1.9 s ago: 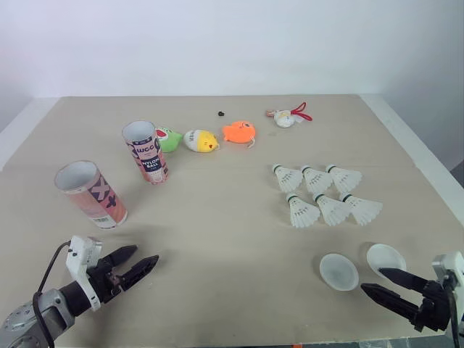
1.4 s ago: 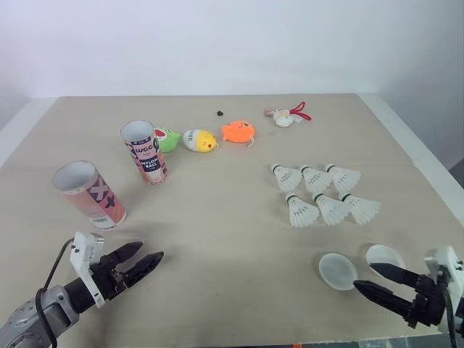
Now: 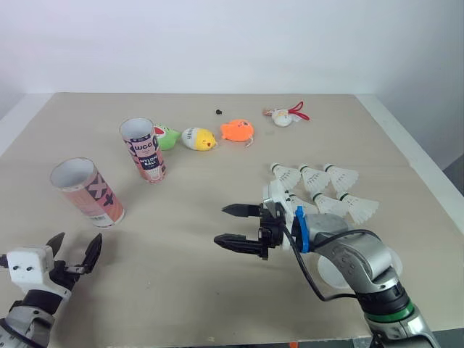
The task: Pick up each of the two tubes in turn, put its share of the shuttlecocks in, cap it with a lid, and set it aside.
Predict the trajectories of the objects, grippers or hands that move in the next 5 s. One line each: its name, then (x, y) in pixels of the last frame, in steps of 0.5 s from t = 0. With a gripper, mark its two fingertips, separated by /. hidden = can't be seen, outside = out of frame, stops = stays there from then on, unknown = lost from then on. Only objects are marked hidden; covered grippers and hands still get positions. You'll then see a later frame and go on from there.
pink shuttlecock tube: (88, 193) (89, 189) (90, 185) (87, 179) (89, 177) (108, 181) (151, 193) (172, 201) (179, 207) (186, 213) (185, 214)
left gripper: (65, 233)/(101, 233) (73, 221)/(109, 223) (82, 209)/(117, 212) (86, 196)/(121, 199) (88, 193)/(121, 195) (103, 194)/(131, 200) (140, 204)/(154, 220) (159, 210)/(167, 231) (165, 213)/(172, 236) (170, 217)/(177, 241) (168, 218)/(175, 242)
right gripper: (221, 210)/(214, 239) (220, 207)/(213, 237) (219, 204)/(212, 235) (219, 203)/(211, 233) (219, 203)/(211, 233) (233, 205)/(222, 235) (267, 210)/(251, 241) (284, 214)/(263, 241) (290, 218)/(265, 238) (296, 221)/(267, 235) (288, 217)/(268, 226)

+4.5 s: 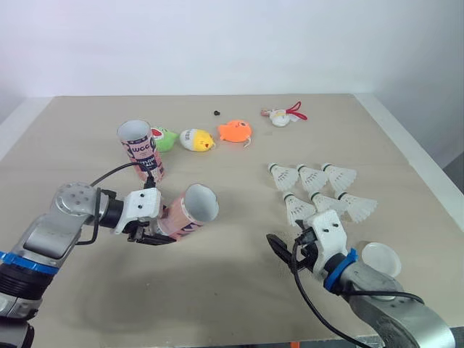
white shuttlecock: (297, 209) (292, 208) (287, 206) (273, 203) (252, 198) (232, 194) (211, 203) (199, 209) hidden hidden hidden
white round plastic lid: hidden hidden (331, 269) (331, 270) (333, 271) (334, 272) (337, 273) (339, 274) stops
right gripper: (296, 221)/(267, 235) (288, 217)/(268, 226) (281, 213)/(269, 217) (273, 210)/(264, 213) (265, 206)/(255, 211) (257, 202)/(246, 210) (234, 197)/(232, 220) (235, 190)/(233, 220) (273, 182)/(257, 202) (291, 178)/(271, 188) (280, 178)/(269, 182)

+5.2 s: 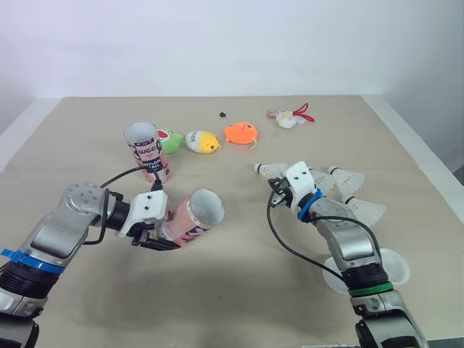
pink shuttlecock tube: (191, 217) (191, 218) (192, 218) (195, 218) (198, 219) (199, 219) stops
white shuttlecock: (273, 173) (258, 180) (241, 189) (214, 206) (209, 211) (210, 211) stops
white shuttlecock: hidden hidden hidden hidden (339, 212) (340, 213) (341, 213) (339, 213) (329, 211) (305, 202) (269, 193)
white shuttlecock: (318, 181) (318, 181) (319, 181) (321, 181) (324, 182) (325, 183) (326, 183) (326, 183) (314, 179) (295, 168) (293, 161)
left gripper: (174, 222)/(181, 246) (174, 222)/(181, 247) (174, 223)/(182, 247) (176, 223)/(183, 248) (179, 224)/(186, 249) (180, 224)/(187, 249) (181, 224)/(188, 249) stops
right gripper: (276, 178)/(268, 180) (272, 186)/(263, 191) (262, 192)/(254, 204) (229, 190)/(231, 222) (285, 169)/(276, 213) (341, 218)/(314, 241) (350, 223)/(322, 240) (341, 217)/(317, 231) (326, 219)/(316, 224) (315, 214)/(308, 218) (291, 202)/(282, 208)

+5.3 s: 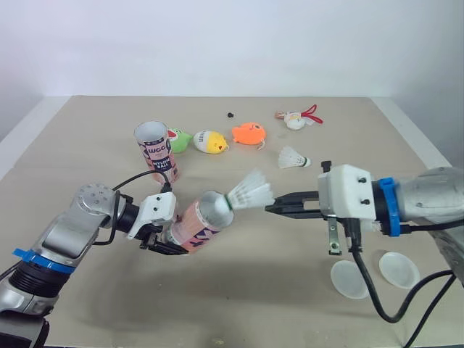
pink shuttlecock tube: (200, 222) (200, 222) (211, 223) (218, 227) (215, 231) (210, 228) (211, 227) (216, 226) (224, 223) (233, 221) (234, 223)
white shuttlecock: (247, 194) (228, 200) (227, 206) (228, 214) (227, 219) (222, 216) (222, 215) (227, 213) (230, 211) (235, 209) (236, 212)
white round plastic lid: (350, 279) (350, 279) (354, 281) (354, 281) (345, 276) (339, 273) (341, 274) (347, 278) (352, 278) (351, 278) (349, 276)
left gripper: (182, 228)/(189, 252) (182, 228)/(189, 252) (196, 228)/(202, 254) (205, 230)/(210, 258) (202, 232)/(204, 261) (197, 230)/(197, 259) (199, 229)/(199, 258) (204, 228)/(206, 257) (216, 225)/(221, 254) (229, 224)/(237, 251) (231, 226)/(239, 253)
right gripper: (273, 199)/(265, 209) (251, 201)/(244, 210) (256, 178)/(258, 213) (259, 172)/(264, 205) (245, 195)/(246, 201) (219, 213)/(222, 219) (210, 218)/(213, 223) (222, 199)/(225, 204) (257, 182)/(258, 187) (306, 199)/(304, 207) (316, 214)/(316, 226)

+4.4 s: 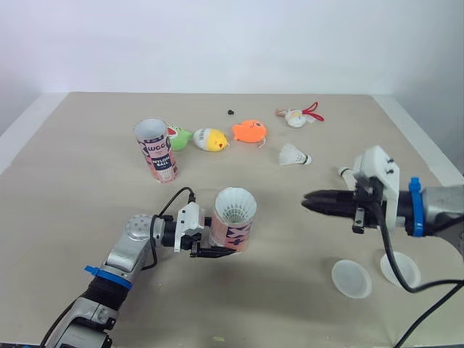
white shuttlecock: (235, 208) (236, 211) (237, 214) (238, 217) (241, 210) (242, 208) hidden hidden hidden hidden hidden
white round plastic lid: (352, 278) (349, 276) (347, 274) (345, 271) (342, 266) (310, 207) (281, 205) (252, 202) (243, 202) (239, 202) (236, 203)
left gripper: (229, 224)/(237, 251) (230, 226)/(239, 253) (232, 227)/(240, 254) (233, 229)/(241, 256) (236, 224)/(245, 249) (238, 223)/(246, 249) (237, 224)/(245, 250) stops
right gripper: (304, 196)/(302, 203) (314, 211)/(313, 223) (324, 226)/(325, 242) (334, 241)/(337, 262) (335, 247)/(335, 252) (305, 183)/(303, 191) (272, 184)/(272, 191) (238, 185)/(240, 191) (227, 186)/(230, 192) (222, 188)/(225, 193) (218, 189)/(220, 194)

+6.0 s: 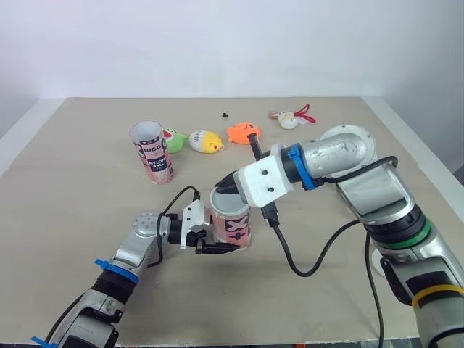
pink shuttlecock tube: (231, 219) (232, 218) (232, 218) (238, 218) (242, 219) (243, 220) (244, 221) (245, 221) (245, 221) (240, 220) (233, 220)
white shuttlecock: hidden hidden (286, 156) (288, 156) (291, 155) (292, 156) (292, 156) (294, 158) (296, 159) (293, 158) (286, 155)
white round plastic lid: (230, 199) (230, 198) (231, 197) (240, 198) (246, 199) (248, 202) (250, 205) (250, 207) (248, 206) (242, 205) (235, 203)
left gripper: (233, 220)/(241, 246) (233, 220)/(240, 246) (233, 219)/(240, 246) (235, 221)/(242, 248) (238, 222)/(244, 250) (239, 223)/(245, 250) (240, 223)/(246, 250) (240, 223)/(247, 250) (241, 223)/(247, 252) (230, 222)/(234, 258) (197, 229)/(196, 265)
right gripper: (215, 186)/(216, 191) (216, 184)/(218, 190) (218, 182)/(219, 188) (226, 169)/(230, 190) (245, 140)/(247, 172) (253, 149)/(254, 175) (250, 188)/(253, 201) (251, 195)/(254, 200) (268, 161)/(267, 173) (301, 175)/(288, 207) (270, 230)/(265, 265)

